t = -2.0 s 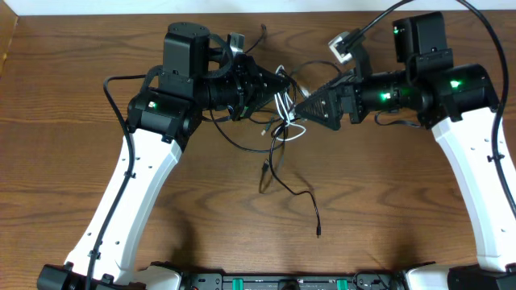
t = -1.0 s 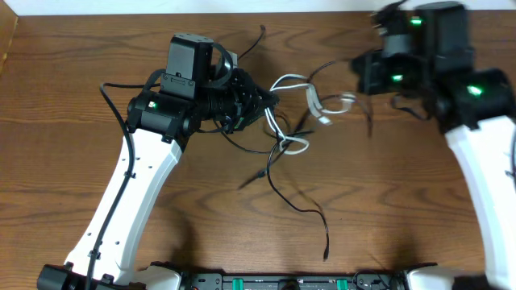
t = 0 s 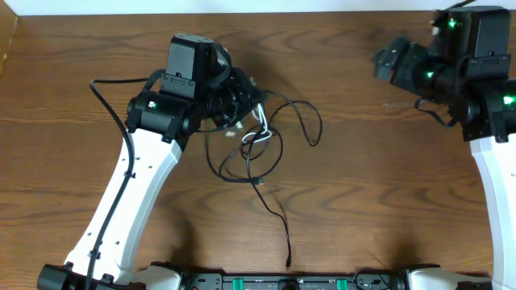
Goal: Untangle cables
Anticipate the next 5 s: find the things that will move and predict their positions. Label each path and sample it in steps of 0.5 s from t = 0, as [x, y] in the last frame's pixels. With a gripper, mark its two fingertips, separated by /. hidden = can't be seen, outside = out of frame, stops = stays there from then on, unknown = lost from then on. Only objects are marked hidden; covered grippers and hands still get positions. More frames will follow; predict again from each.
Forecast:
white cable: [255, 123] [267, 117] [276, 114] [279, 114] [276, 120] [266, 131] stops
shorter black cable: [279, 157] [278, 157] [278, 157] [279, 156] [283, 162] [289, 174] stops
longer black cable: [244, 147] [244, 148] [244, 149] [244, 149] [249, 152] [257, 160] stops
robot's left gripper: [267, 94]/[269, 92] [279, 85]/[280, 83] [280, 82]/[281, 80] [280, 82]/[281, 80] [254, 110]/[264, 95] [244, 110]/[255, 97] [218, 127]/[236, 116] [232, 123]/[251, 116] [232, 123]/[251, 120] [229, 122]/[247, 120] [231, 124]/[247, 122]
robot's right gripper: [371, 57]/[411, 71] [311, 94]/[348, 86] [276, 120]/[302, 101] [279, 106]/[279, 106] [280, 101]/[280, 101] [288, 90]/[289, 90] [293, 101]/[310, 97] [294, 104]/[312, 99] stops

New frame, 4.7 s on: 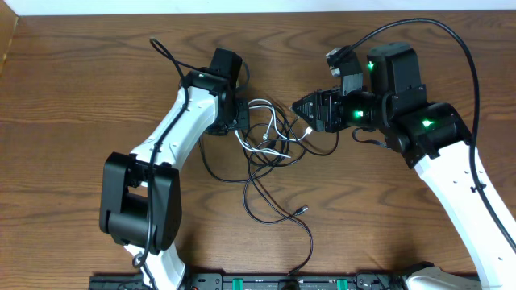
white cable: [266, 131] [266, 131] [265, 130] [264, 130] [264, 130] [264, 130] [266, 129] [273, 121] [282, 112] [291, 103] [289, 103]
shorter black cable: [289, 174] [289, 174] [289, 174] [289, 174] [289, 174] [289, 174] [289, 173] [290, 169] [292, 164] stops
longer black cable: [257, 160] [257, 160] [257, 160] [257, 160] [257, 160] [257, 159] [257, 159] [253, 152] [249, 145] [244, 137] [245, 137]
robot's left gripper: [229, 125]/[247, 123] [235, 124]/[247, 123] [234, 115]/[250, 113] [229, 114]/[245, 113] [234, 115]/[250, 114] [237, 119]/[249, 118] [243, 119]/[244, 119] [258, 84]/[259, 84] [295, 74]/[296, 74] [307, 72]/[308, 72] [308, 71]/[308, 71]
robot's right gripper: [294, 106]/[313, 101] [295, 108]/[314, 103] [296, 108]/[315, 103] [296, 108]/[315, 103] [296, 109]/[316, 104] [296, 109]/[316, 104] [296, 109]/[316, 104] [297, 114]/[316, 109] [302, 103]/[325, 98] [297, 87]/[320, 85] [290, 90]/[305, 92]

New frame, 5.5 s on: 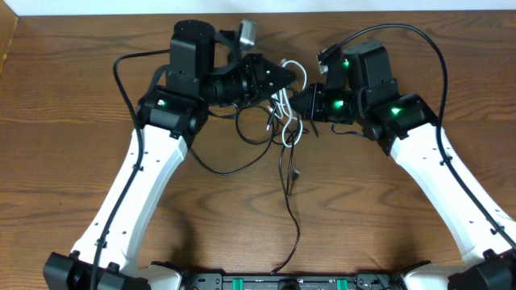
white cable: [288, 103] [287, 106] [263, 106] [272, 95] [290, 88] [294, 91] [287, 105] [254, 122] [248, 124] [255, 122] [255, 123]
shorter black cable: [292, 165] [298, 157] [284, 156] [275, 156] [276, 156] [280, 154] [287, 153] [276, 157] [269, 159] stops
longer black cable: [246, 137] [247, 140] [241, 142] [236, 141] [237, 140] [241, 138] [244, 139] [241, 142] stops
robot's left gripper: [297, 76]/[297, 75] [263, 81]/[264, 80] [227, 103]/[228, 102] [282, 65]/[283, 65] [302, 67]/[302, 67] [302, 67]/[302, 67] [273, 91]/[274, 90] [232, 100]/[233, 99] [248, 89]/[249, 88] [264, 89]/[265, 88] [262, 92]/[263, 92]
robot's right gripper: [290, 101]/[290, 101] [347, 88]/[347, 88] [378, 77]/[378, 77] [348, 86]/[362, 87] [306, 100]/[318, 102] [300, 102]/[311, 105] [306, 102]/[306, 102] [328, 93]/[328, 93] [321, 98]/[340, 94] [302, 120]/[334, 102] [292, 136]/[309, 121]

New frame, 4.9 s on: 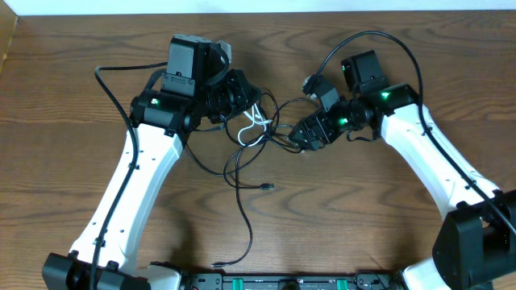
white cable: [255, 123] [256, 124] [260, 122] [268, 106] [250, 117] [228, 129] [221, 128] [234, 125] [234, 130] stops
shorter black cable: [269, 159] [268, 158] [274, 148] [343, 72] [382, 73] [360, 82] [291, 84] [298, 105] [305, 118] stops
longer black cable: [239, 142] [239, 142] [239, 138] [260, 127] [259, 128] [255, 131] stops
robot's left gripper: [262, 92]/[263, 91] [263, 93]/[264, 93] [246, 102]/[247, 102] [236, 107]/[237, 106] [217, 117]/[219, 116] [171, 124]/[173, 123] [182, 120]/[184, 119] [213, 101]/[215, 101] [219, 111]/[220, 110] [214, 119]/[216, 118] [214, 119]/[216, 118]
robot's right gripper: [291, 136]/[311, 119] [292, 138]/[297, 134] [304, 97]/[304, 97] [451, 2]/[451, 2] outside outside outside [432, 59]/[463, 67] [310, 78]/[336, 68] [228, 100]/[246, 88] [222, 116]/[237, 108]

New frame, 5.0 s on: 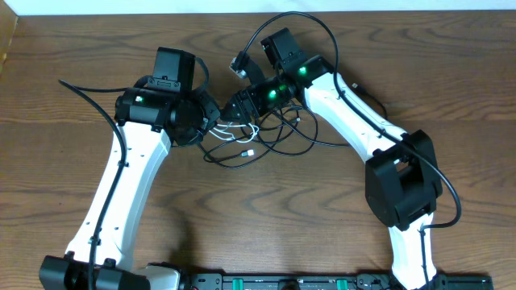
white cable: [232, 130] [231, 132] [231, 132] [231, 132] [252, 114] [195, 146] stops
shorter black cable: [305, 121] [305, 122] [305, 122] [305, 119] [310, 85] [374, 79] [364, 87] [353, 95] [343, 103] [332, 100] [329, 98]
robot's left gripper: [214, 119]/[216, 118] [214, 119]/[216, 118] [214, 119]/[216, 118] [214, 119]/[216, 118] [212, 119]/[213, 118] [200, 131]/[201, 130] [206, 130]/[231, 113] [258, 104]/[275, 83] [280, 108]/[285, 74] [297, 112]/[300, 82] [300, 113]/[302, 85]
robot's right gripper: [222, 116]/[237, 108] [214, 124]/[229, 113] [218, 118]/[226, 112] [227, 109]/[227, 109] [288, 32]/[288, 32] [422, 13]/[422, 13] [409, 34]/[409, 34] [365, 54]/[365, 54] [345, 66]/[345, 66] [338, 57]/[338, 57] [338, 57]/[338, 57]

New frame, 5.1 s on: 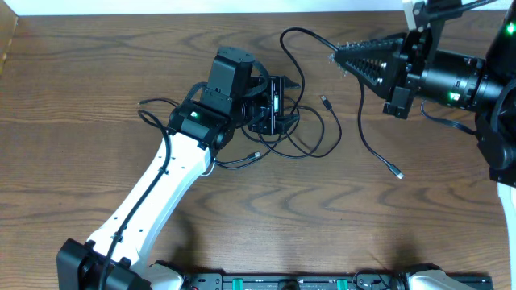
shorter black cable: [329, 98] [328, 95] [331, 98] [328, 109] [309, 113] [293, 87] [274, 43] [233, 34] [211, 26] [192, 43] [165, 67]
robot's left gripper: [300, 113]/[301, 85] [305, 107]/[305, 90] [302, 105]/[302, 103] [292, 92]/[292, 90] [304, 74]/[304, 73] outside outside outside outside outside outside
robot's right gripper: [338, 55]/[338, 55] [338, 50]/[338, 50] [338, 49]/[338, 49] [357, 43]/[357, 43] [364, 54]/[398, 36] [368, 55]/[406, 42] [367, 63]/[405, 51] [365, 74]/[403, 61] [345, 82]/[379, 70] [325, 83]/[356, 75] [327, 92]/[360, 85]

